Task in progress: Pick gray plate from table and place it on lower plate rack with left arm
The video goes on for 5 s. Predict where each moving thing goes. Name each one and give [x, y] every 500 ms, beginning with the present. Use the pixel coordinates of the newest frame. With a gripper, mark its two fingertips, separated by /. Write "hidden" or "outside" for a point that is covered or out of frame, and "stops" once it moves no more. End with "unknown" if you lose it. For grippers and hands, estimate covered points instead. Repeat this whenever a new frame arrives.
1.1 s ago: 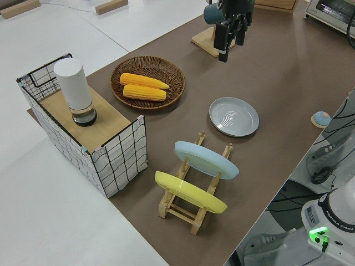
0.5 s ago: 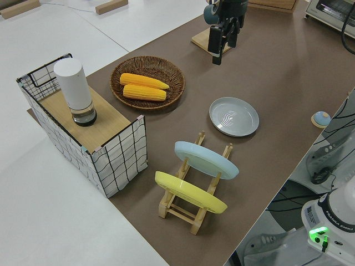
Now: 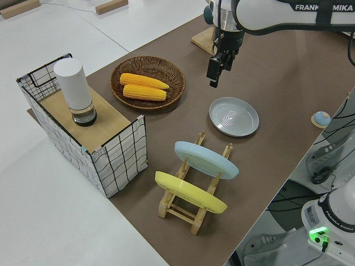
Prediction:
gray plate: [234, 116] [234, 116] [234, 116] [234, 116] [235, 116] [234, 114] [234, 112] [233, 111] [230, 112] [226, 113] [223, 117]
black robot gripper: [214, 86]/[227, 69] [217, 106]/[230, 89] [221, 126]/[232, 110] [222, 130]/[229, 119] [223, 132]/[226, 126] [223, 130]/[226, 125] [224, 128]/[226, 124] [223, 125]/[225, 121] [221, 120]/[223, 116] [219, 115]/[221, 111] [217, 115]/[218, 112]

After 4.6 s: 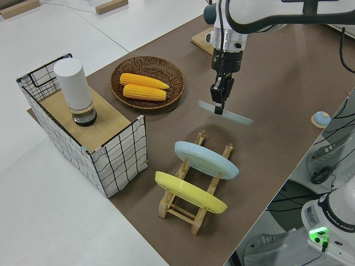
gray plate: [226, 113] [222, 119] [218, 124] [215, 129] [217, 132] [219, 135] stops
black robot gripper: [219, 114]/[220, 110] [216, 116]/[218, 112] [214, 118]/[216, 114] [212, 120]/[214, 116] [216, 120]/[218, 116] [220, 120]/[223, 117] [223, 109]/[226, 110] [223, 93]/[230, 89] [222, 77]/[235, 68] [222, 62]/[239, 47] [225, 60]/[242, 44]

